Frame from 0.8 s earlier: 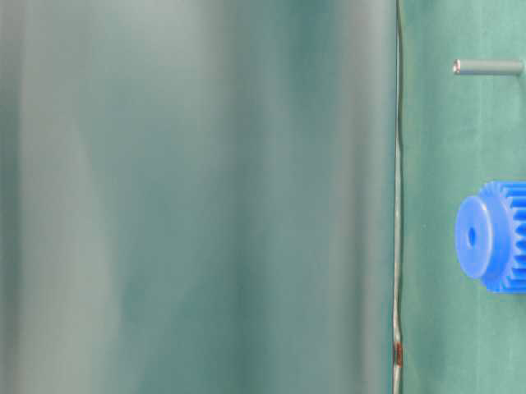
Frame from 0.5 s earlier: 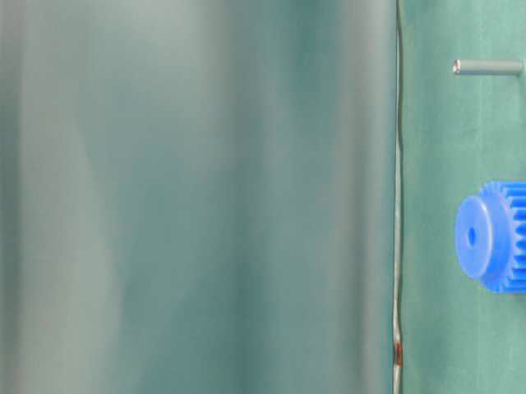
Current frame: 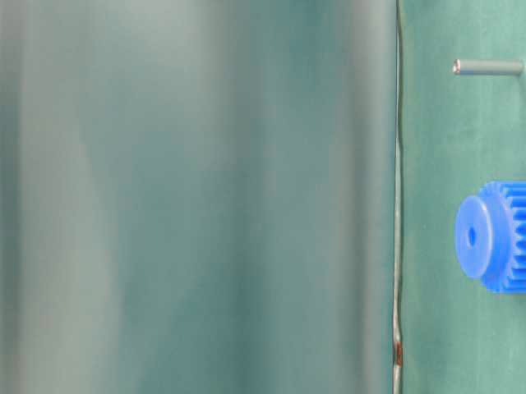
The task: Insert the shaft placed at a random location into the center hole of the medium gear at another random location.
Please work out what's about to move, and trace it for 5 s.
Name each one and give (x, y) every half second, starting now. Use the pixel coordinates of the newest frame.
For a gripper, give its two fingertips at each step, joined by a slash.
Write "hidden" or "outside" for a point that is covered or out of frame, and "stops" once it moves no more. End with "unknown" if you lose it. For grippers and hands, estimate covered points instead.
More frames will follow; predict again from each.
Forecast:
metal shaft: (488, 67) (488, 67) (488, 67) (488, 67) (450, 72) (402, 75) (382, 75) (389, 123) (393, 227) (402, 240) (445, 238)
black robot gripper: outside (373, 44)/(354, 52) (422, 61)/(402, 64) (469, 76)/(448, 76) (426, 79)/(414, 78) (374, 81)/(369, 80) (355, 81)/(350, 80) (362, 131)/(357, 129) (364, 236)/(359, 234) (374, 249)/(369, 246) (416, 249)/(411, 245)

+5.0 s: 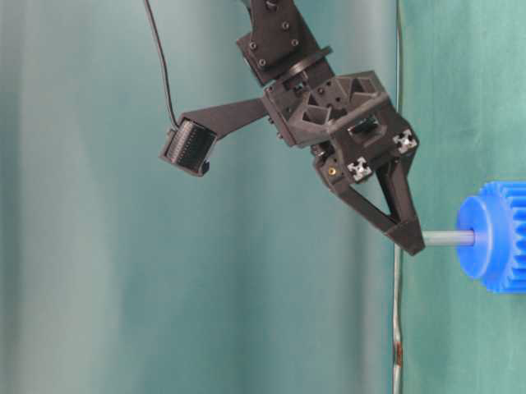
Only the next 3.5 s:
metal shaft: (445, 238) (469, 238) (492, 238) stops
black robot gripper: (416, 249)/(411, 245) (440, 249)/(435, 246) (462, 250)/(457, 247) (466, 250)/(461, 247) (466, 250)/(461, 247) (456, 258)/(444, 247) (377, 227)/(368, 220) (342, 159)/(333, 156)

